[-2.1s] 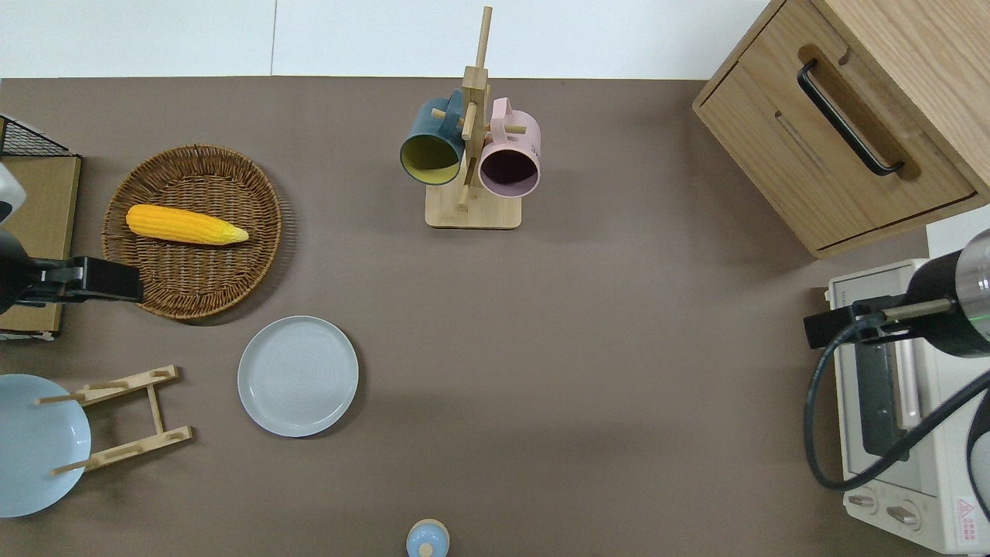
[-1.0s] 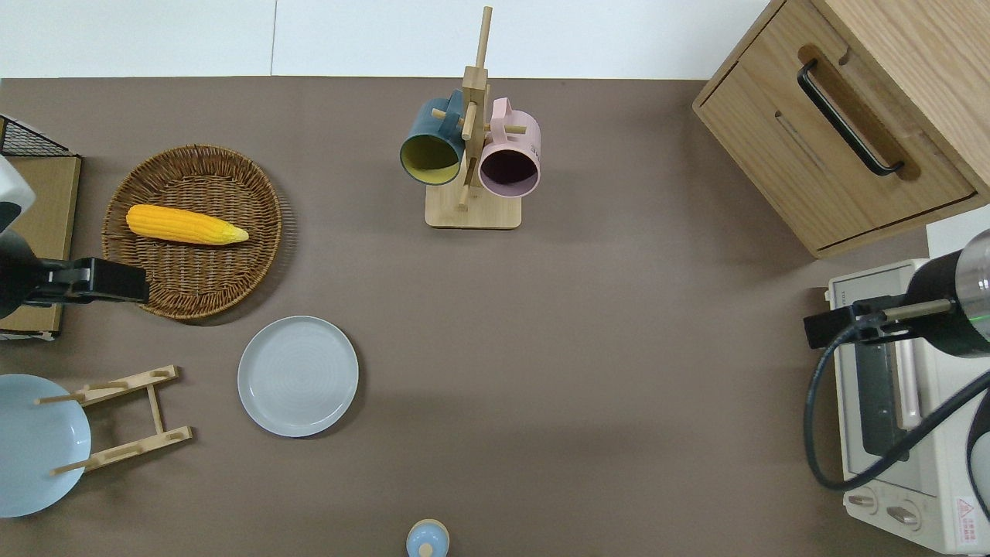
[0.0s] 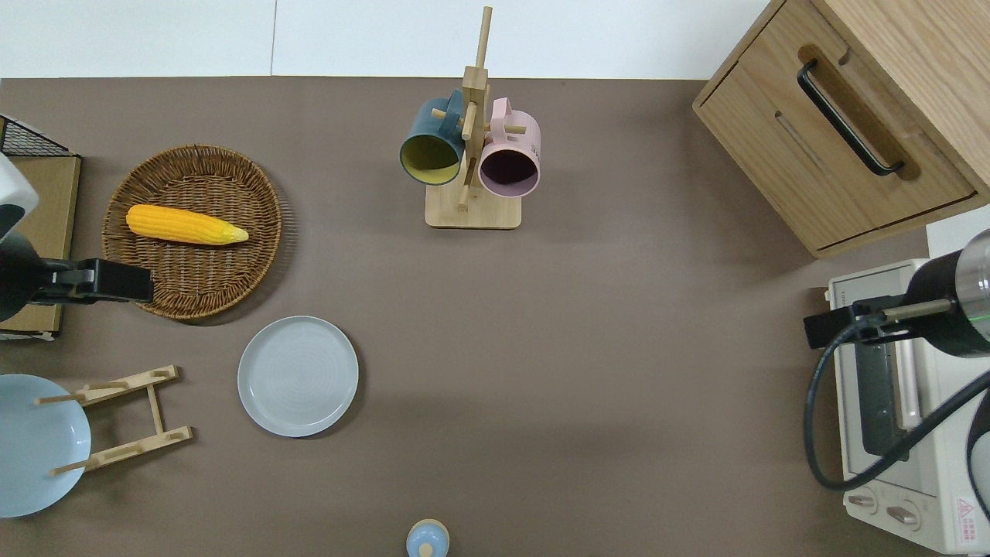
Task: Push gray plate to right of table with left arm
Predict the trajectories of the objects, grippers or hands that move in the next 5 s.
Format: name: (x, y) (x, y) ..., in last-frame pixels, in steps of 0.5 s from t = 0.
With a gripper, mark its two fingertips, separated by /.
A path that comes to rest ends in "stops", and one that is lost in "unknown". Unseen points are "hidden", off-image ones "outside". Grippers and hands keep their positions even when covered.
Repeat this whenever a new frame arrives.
gray plate: (299, 376) (299, 376) (299, 376) (299, 376) (299, 376) (299, 376) (299, 376) (300, 374) (301, 372) (308, 369) (327, 368)
robot's left gripper: (149, 296)/(57, 299) (169, 293)/(83, 296) (199, 302)/(125, 307) (221, 318)/(156, 324) (248, 345)/(190, 353) (265, 368)/(211, 378) (270, 378)/(218, 388) (262, 378)/(230, 385) (253, 379)/(247, 381) (251, 380)/(249, 380) (266, 379)/(264, 379)

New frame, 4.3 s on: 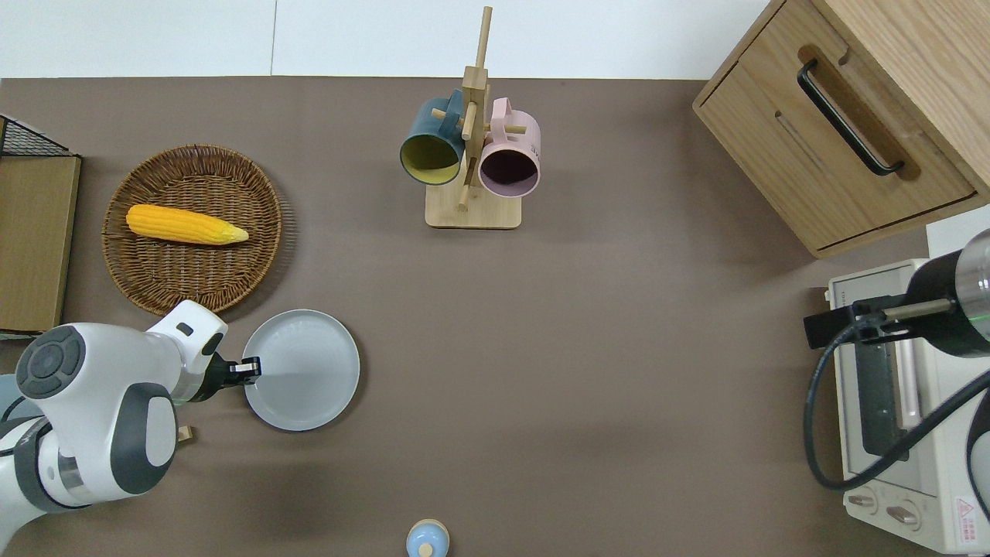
gray plate: (302, 370) (321, 369) (339, 367) (362, 368) (388, 371) (412, 374) (435, 378) (464, 378) (493, 379) (521, 378) (549, 378)
robot's left gripper: (251, 380)/(249, 380) (256, 380)/(254, 380) (286, 380)/(284, 380) (313, 383)/(311, 384) (333, 386)/(331, 386) (365, 390)/(363, 390) (382, 392)/(380, 393) (405, 394)/(403, 394) (437, 391)/(435, 392) (464, 390)/(463, 390) (495, 390)/(493, 391)

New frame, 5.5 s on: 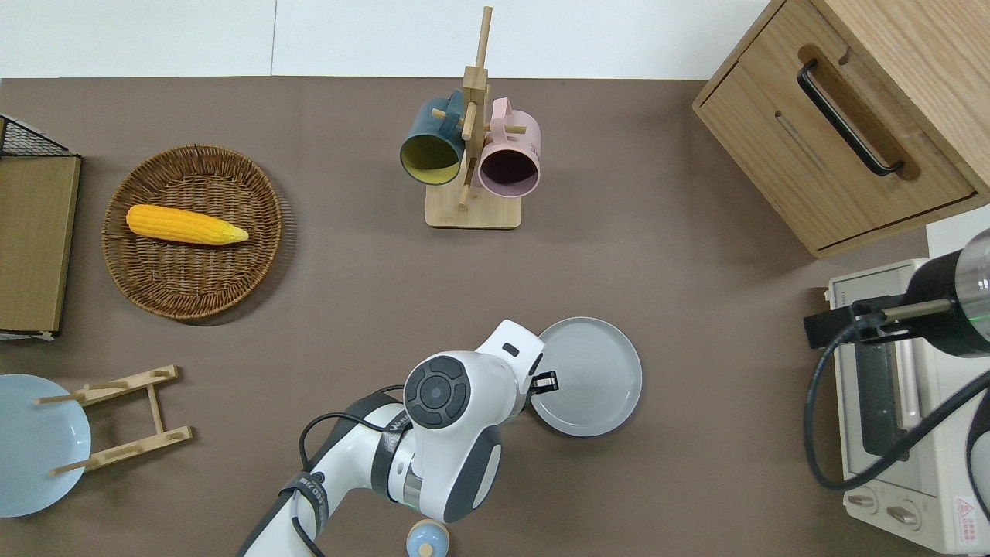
gray plate: (585, 376) (598, 373) (606, 370) stops
robot's left gripper: (531, 390)/(529, 390) (544, 388)/(542, 389) (554, 386)/(552, 387) (562, 387)/(555, 389) (583, 380)/(548, 391) (581, 375)/(530, 392) (542, 364)/(490, 381) (458, 345)/(401, 358) (339, 323)/(278, 328) (233, 304)/(165, 301) (177, 291)/(94, 285)

